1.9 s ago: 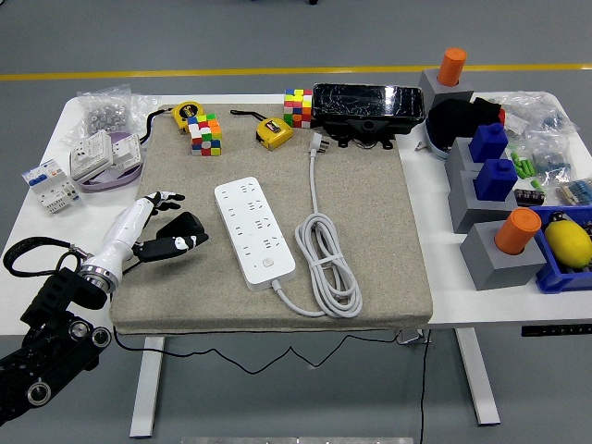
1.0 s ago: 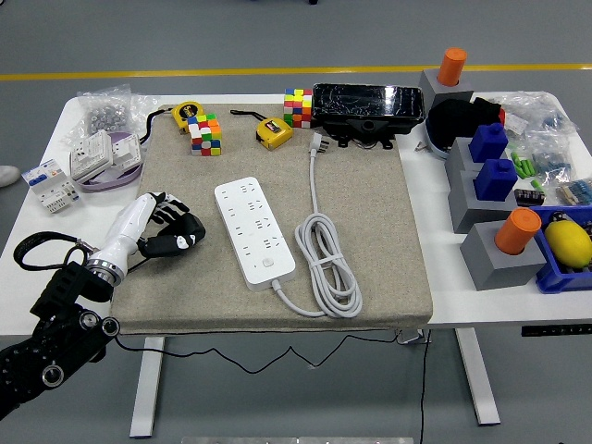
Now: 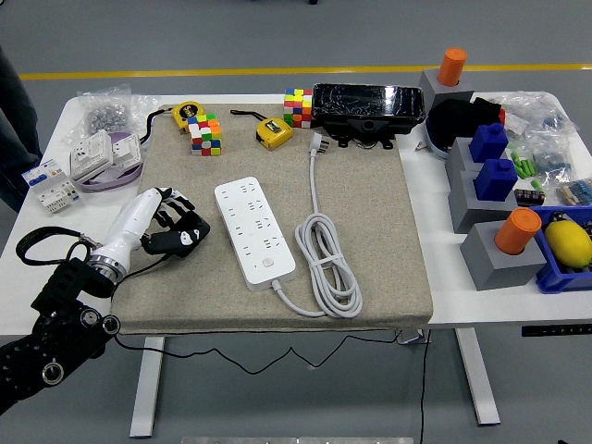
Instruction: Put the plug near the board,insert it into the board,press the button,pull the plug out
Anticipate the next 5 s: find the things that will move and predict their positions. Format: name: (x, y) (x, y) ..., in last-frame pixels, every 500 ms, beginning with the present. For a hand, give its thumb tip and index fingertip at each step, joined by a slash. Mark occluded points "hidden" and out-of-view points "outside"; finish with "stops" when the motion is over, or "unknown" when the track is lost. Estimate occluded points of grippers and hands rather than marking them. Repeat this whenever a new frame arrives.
black power adapter plug: (189, 232) (190, 235) (190, 237) (189, 236) (194, 230) (209, 221) (223, 225) (224, 226) (222, 229) (220, 234) (220, 235)
left robot hand: (200, 233)/(194, 208) (202, 239)/(197, 207) (202, 244)/(193, 209) (202, 245)/(187, 214) (204, 240)/(194, 211) (216, 233)/(210, 201) (228, 238)/(225, 203) (232, 239)/(227, 205) (229, 243)/(223, 209) (229, 248)/(222, 213) (234, 251)/(227, 206)
human hand on the left: outside outside (33, 117)/(32, 135) (40, 93)/(33, 108) (151, 83)/(147, 106) (245, 137)/(242, 163) (262, 169)/(257, 194) stops

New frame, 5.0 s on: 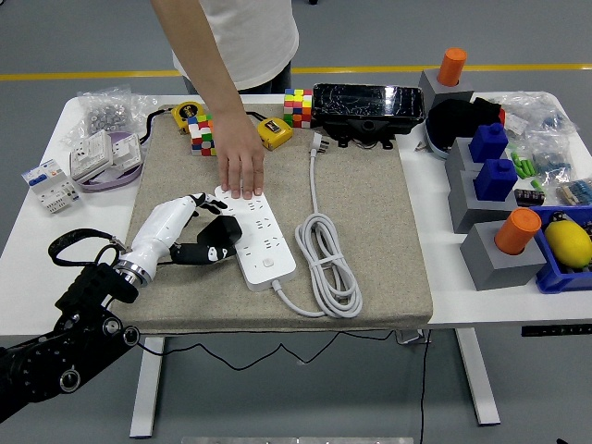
black power adapter plug: (220, 235) (220, 235) (220, 235) (221, 233) (226, 231) stops
left robot hand: (234, 251)/(227, 206) (234, 237)/(225, 190) (242, 260)/(219, 212) (249, 265)/(226, 216) (261, 262)/(246, 216) (272, 259)/(259, 214) (279, 258)/(266, 214) (289, 258)/(278, 217) (301, 262)/(294, 228) (290, 297)/(289, 264) (278, 306)/(279, 258)
human hand on the left: (262, 168)/(259, 194) (262, 168)/(259, 194) (262, 168)/(259, 194) (262, 168)/(260, 194) (263, 168)/(261, 194) (264, 168)/(261, 194) (264, 168)/(261, 194) (263, 168)/(260, 194) (262, 168)/(260, 194) (252, 157)/(248, 181) (213, 118)/(204, 138)

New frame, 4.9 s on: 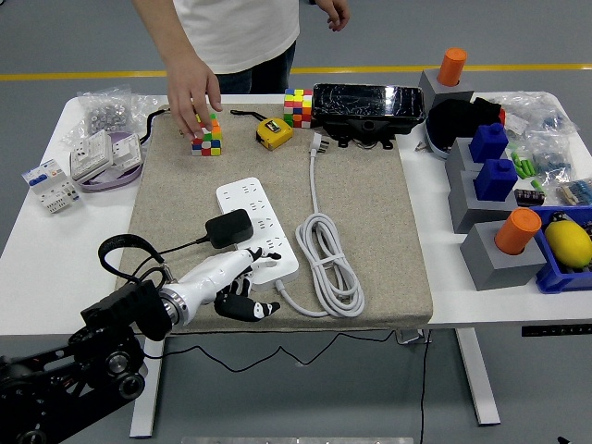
left robot hand: (279, 305)/(280, 257) (272, 307)/(275, 262) (278, 297)/(278, 265) (289, 276)/(287, 251) (294, 267)/(291, 244) (294, 268)/(290, 245) (294, 270)/(290, 247) (286, 275)/(281, 252) (274, 286)/(269, 253) (276, 290)/(270, 253) (277, 293)/(271, 258)
human hand on the left: (219, 110)/(210, 130) (186, 151)/(178, 172) (225, 191)/(219, 217) (233, 208)/(234, 227) (232, 211)/(236, 227) (232, 210)/(237, 227) (226, 205)/(223, 233) (156, 131)/(144, 151) (103, 65)/(85, 73) (128, 28)/(110, 30) (145, 30)/(129, 31)
human hand on the right: (329, 21)/(333, 29) (284, 47)/(290, 60) (255, 132)/(267, 146) (241, 189)/(257, 211) (237, 207)/(253, 233) (238, 206)/(252, 233) (234, 203)/(259, 225) (219, 164)/(238, 192) (205, 149)/(231, 186) stops

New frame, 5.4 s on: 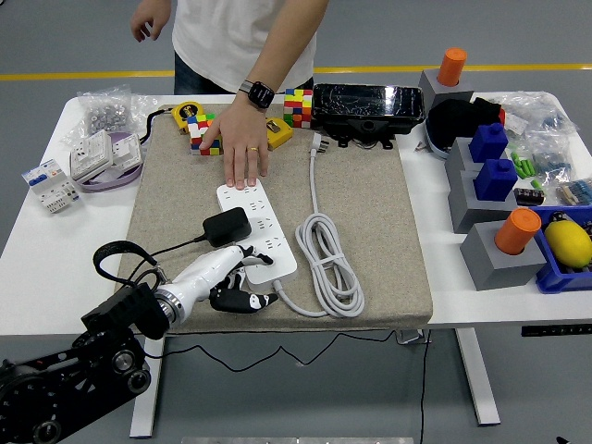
black power adapter plug: (227, 227) (227, 227) (227, 227) (227, 227) (227, 227) (227, 227) (227, 226) (224, 216) (208, 220) (194, 229) (191, 232)
left robot hand: (277, 296)/(272, 263) (276, 296)/(271, 263) (286, 277)/(281, 246) (273, 237)/(265, 209) (253, 237)/(241, 193) (251, 241)/(237, 197) (244, 239)/(235, 205) (237, 230)/(230, 196) (220, 235)/(213, 201) (208, 243)/(198, 210) (194, 213)/(178, 180)
human hand on the left: (154, 39)/(140, 41) (148, 38)/(139, 46) (150, 39)/(143, 46) (150, 43)/(141, 47) (156, 45)/(142, 47) (159, 44)/(143, 46) (158, 43)/(140, 44) (157, 42)/(139, 43) (136, 23)/(127, 26) outside outside
human hand on the right: (203, 149)/(230, 186) (203, 148)/(229, 186) (202, 148)/(229, 186) (200, 147)/(229, 185) (204, 151)/(229, 187) (216, 158)/(229, 187) (221, 161)/(230, 187) (222, 161)/(230, 187) (221, 157)/(231, 176) (172, 83)/(183, 85) outside

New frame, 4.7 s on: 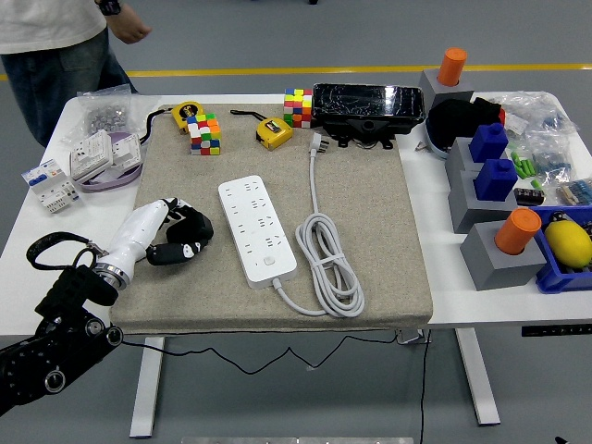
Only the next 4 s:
left robot hand: (205, 243)/(195, 212) (186, 194)/(166, 158) (163, 153)/(139, 121) (145, 132)/(124, 108) (145, 126)/(126, 102) (154, 135)/(136, 110) (161, 146)/(144, 122) (159, 149)/(142, 125) (165, 151)/(148, 128)
right robot hand: (556, 438)/(563, 442) (556, 437)/(563, 442) (556, 428)/(563, 442) (554, 409)/(560, 431) (554, 401)/(560, 423) (558, 411)/(565, 432) (564, 420)/(571, 442) (566, 420)/(572, 442) (570, 418)/(574, 440)

